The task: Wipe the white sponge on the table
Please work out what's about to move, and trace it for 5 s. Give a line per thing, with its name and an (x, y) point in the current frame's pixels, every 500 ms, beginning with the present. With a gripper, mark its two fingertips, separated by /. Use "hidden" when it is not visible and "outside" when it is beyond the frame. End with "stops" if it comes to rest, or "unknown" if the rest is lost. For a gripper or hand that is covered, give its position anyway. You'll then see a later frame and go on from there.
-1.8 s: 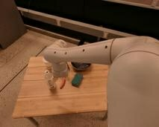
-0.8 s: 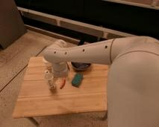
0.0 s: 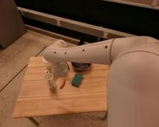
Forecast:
robot's right gripper: (56, 84)/(71, 82) (59, 77)/(74, 78) (63, 74)/(77, 77) (68, 76)/(82, 79) (75, 75)/(87, 79) (75, 73)/(87, 78) (72, 76)/(84, 80) (71, 77)/(82, 81) (71, 79)/(82, 82) (73, 80)/(78, 81) (74, 80)/(77, 80)

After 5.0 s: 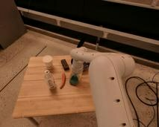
green sponge: (75, 79) (75, 79) (71, 77) (71, 79) (73, 82) (78, 84) (82, 81) hidden hidden hidden (71, 85)
robot's right gripper: (74, 80)/(77, 80) (74, 79)/(77, 80) (70, 77)/(73, 78) (71, 82)/(74, 82) (76, 85)/(79, 85) (80, 86)/(82, 87) (85, 82)/(88, 83) (83, 78)/(86, 78) (72, 77)/(75, 77) (68, 80)/(71, 80) (70, 86)/(72, 86)

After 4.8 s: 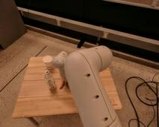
green sponge: (69, 82) (73, 88) (76, 89) hidden hidden hidden (70, 72) (71, 79) (79, 81) (84, 79) (83, 75)
dark bowl: hidden hidden (79, 62) (79, 62) hidden hidden (77, 59) stops
robot's right gripper: (69, 83)/(71, 83) (73, 90)/(75, 90) (75, 90)/(78, 90) (87, 82)/(90, 83) (83, 78)/(86, 78) (75, 75)/(77, 75) (65, 72)/(68, 73) (67, 80)/(70, 80) (75, 82)/(78, 82) (82, 79)/(85, 79) (81, 76)/(83, 76)

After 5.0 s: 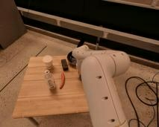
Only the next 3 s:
green sponge: (83, 75) hidden (70, 74) (70, 75) (71, 80) (76, 86) (80, 88)
robot's right gripper: (81, 76)/(83, 76) (76, 73)/(79, 73) (69, 74)/(72, 74) (67, 77)/(70, 77) (69, 82)/(72, 82) (75, 87)/(78, 88) (82, 85)/(84, 86)

